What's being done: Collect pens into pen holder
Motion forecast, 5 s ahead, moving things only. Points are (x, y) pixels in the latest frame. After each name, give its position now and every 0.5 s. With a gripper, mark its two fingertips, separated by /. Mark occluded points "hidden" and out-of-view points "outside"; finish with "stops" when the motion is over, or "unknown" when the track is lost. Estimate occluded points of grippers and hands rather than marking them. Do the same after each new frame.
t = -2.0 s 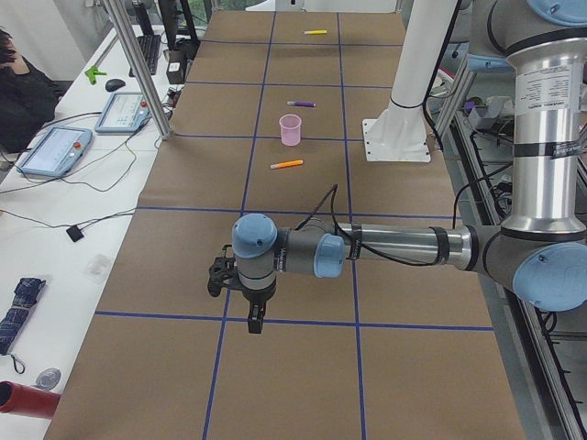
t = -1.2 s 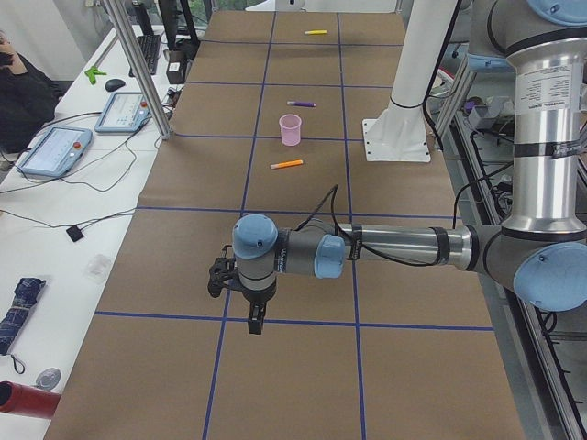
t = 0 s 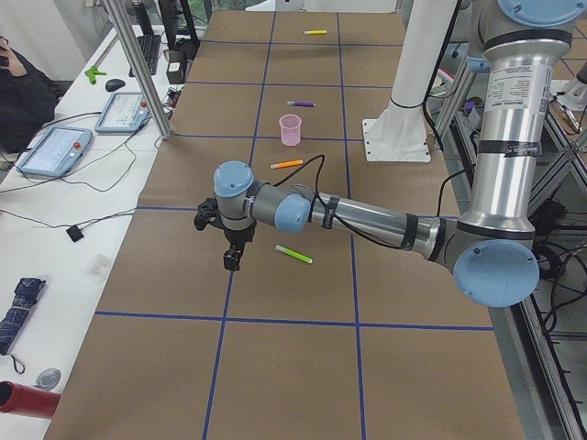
robot's left gripper: (236, 269)/(249, 243) (251, 252)/(260, 228) (265, 249)/(272, 227) (275, 252)/(283, 232) (277, 257)/(285, 238) (277, 256)/(285, 240) (279, 258)/(286, 241) (279, 261)/(287, 244) (284, 257)/(291, 240) (286, 258)/(292, 245) (290, 257)/(292, 250)

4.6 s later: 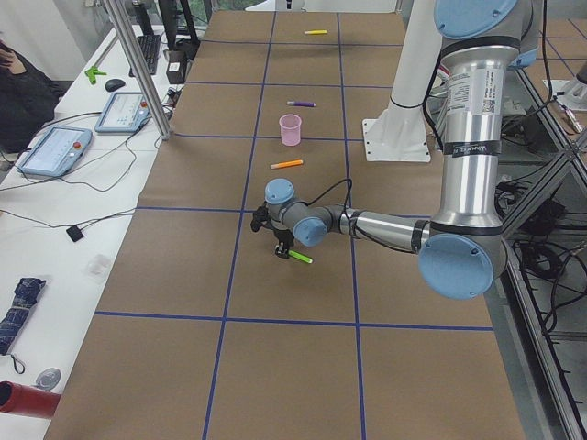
green pen: (293, 254) (294, 245) (295, 235) (284, 198) (270, 156) (264, 140) (260, 127) (256, 117) stops
robot's left gripper: (287, 257)/(291, 245) (291, 256)/(293, 252) (290, 241)/(292, 237) (275, 203)/(277, 199) (263, 158)/(265, 154) (252, 123)/(255, 120) stops
robot's right gripper: (290, 11)/(290, 4) (290, 11)/(290, 5) (290, 11)/(290, 4) (292, 14)/(292, 8) (294, 17)/(293, 11) (298, 19)/(297, 13) (303, 24)/(302, 18) (307, 30)/(306, 23) (310, 34)/(308, 27) stops

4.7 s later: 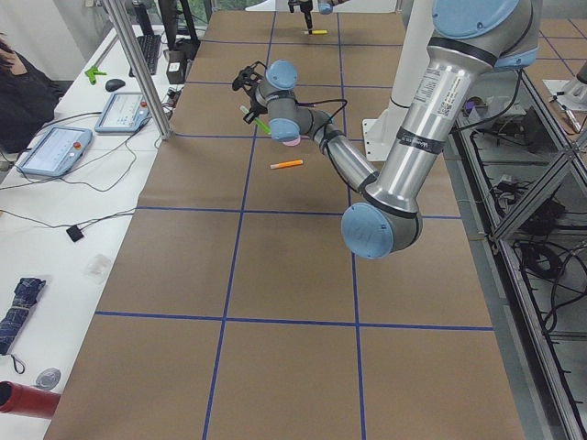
green pen: (255, 119) (255, 120) (254, 121) (256, 119) (261, 111) (266, 104) (276, 105) (283, 111) (285, 117) (287, 123) hidden
yellow pen: (316, 32) (316, 32) (316, 32) (313, 31) (306, 29) (298, 26) (293, 24) (291, 24) (291, 23) (290, 23) (285, 19)
robot's left gripper: (249, 119)/(252, 116) (249, 120)/(252, 117) (249, 121)/(252, 117) (248, 119)/(251, 116) (251, 108)/(254, 105) (261, 100)/(264, 97) (270, 99)/(273, 96) (275, 104)/(278, 101) (276, 112)/(279, 109) (279, 115)/(282, 112) (279, 114)/(285, 105)
robot's right gripper: (311, 36)/(310, 30) (312, 36)/(310, 32) (312, 36)/(311, 34) (310, 36)/(310, 34) (304, 35)/(304, 33) (294, 29)/(293, 28) (288, 26)/(288, 25) (287, 26)/(286, 25) stops

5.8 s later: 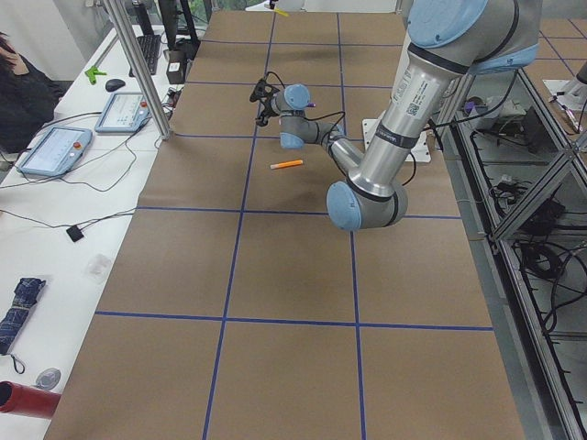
yellow pen: (276, 11) (267, 7) (263, 16) (262, 33) (261, 49) (263, 55) (265, 59) stops
robot's left gripper: (258, 119)/(267, 103) (250, 131)/(255, 114) (254, 146)/(256, 129) (262, 157)/(263, 142) (274, 164)/(273, 149) (278, 166)/(277, 152) (280, 167)/(279, 159) (280, 170)/(280, 162) stops
robot's right gripper: (272, 11)/(271, 10) (263, 4)/(261, 3) (256, 10)/(255, 9) (256, 30)/(254, 30) (257, 45)/(256, 45) (261, 54)/(259, 54) stops

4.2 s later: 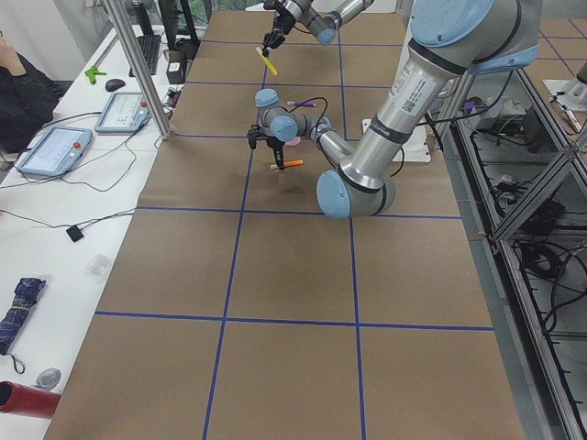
yellow pen: (267, 61) (267, 61) (267, 61) (267, 60) hidden hidden hidden (290, 114) (290, 121) (290, 128) hidden
orange pen: (286, 164) (286, 163) (286, 162) (285, 161) (267, 146) (253, 138) (247, 140) (245, 141) (244, 140) (243, 138) (238, 126)
robot's left gripper: (283, 170)/(282, 163) (283, 170)/(282, 164) (283, 169)/(282, 164) (281, 163)/(281, 161) (265, 146)/(265, 143) (246, 139)/(246, 135) (241, 141)/(242, 138) (240, 142)/(240, 139) (239, 143)/(240, 140) (237, 139)/(238, 136) (229, 124)/(230, 121)
robot's right gripper: (263, 57)/(261, 56) (263, 57)/(261, 57) (263, 57)/(261, 56) (263, 56)/(261, 56) (266, 61)/(264, 61) (271, 77)/(269, 77) (274, 96)/(272, 95) (278, 105)/(276, 104) (283, 109)/(279, 107) (289, 106)/(277, 100) (282, 96)/(274, 90)

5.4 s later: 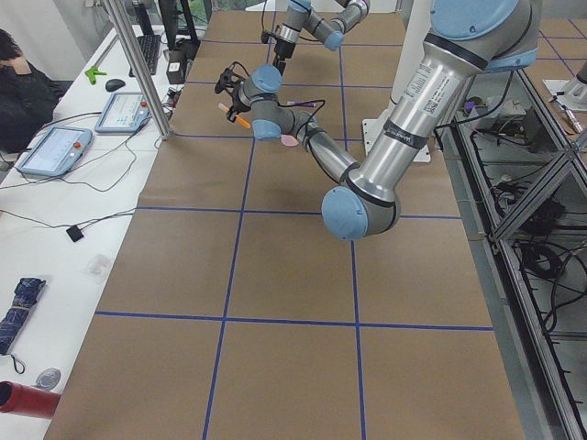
orange pen: (235, 115) (241, 112) (246, 109) (246, 110) (246, 112) (246, 114) (246, 115) (246, 116) (246, 116) (247, 113) (248, 109)
purple pen: (302, 104) (302, 104) (302, 104) (302, 104) (302, 104) (302, 104) (302, 104) (302, 104) (301, 103) (297, 98) (294, 93)
robot's left gripper: (229, 115)/(231, 112) (233, 112)/(235, 109) (241, 108)/(243, 105) (241, 109)/(243, 106) (241, 112)/(243, 109) (241, 115)/(243, 111) (241, 115)/(243, 112) (241, 115)/(243, 112) (241, 115)/(243, 112) (241, 115)/(243, 111) (242, 110)/(244, 106)
robot's right gripper: (273, 87)/(271, 81) (278, 87)/(281, 78) (282, 94)/(287, 84) (285, 103)/(289, 93) (292, 108)/(295, 98) (294, 108)/(297, 99) (296, 108)/(298, 101) (297, 109)/(298, 103) (297, 108)/(298, 104) (297, 105)/(298, 103) (291, 97)/(292, 95)

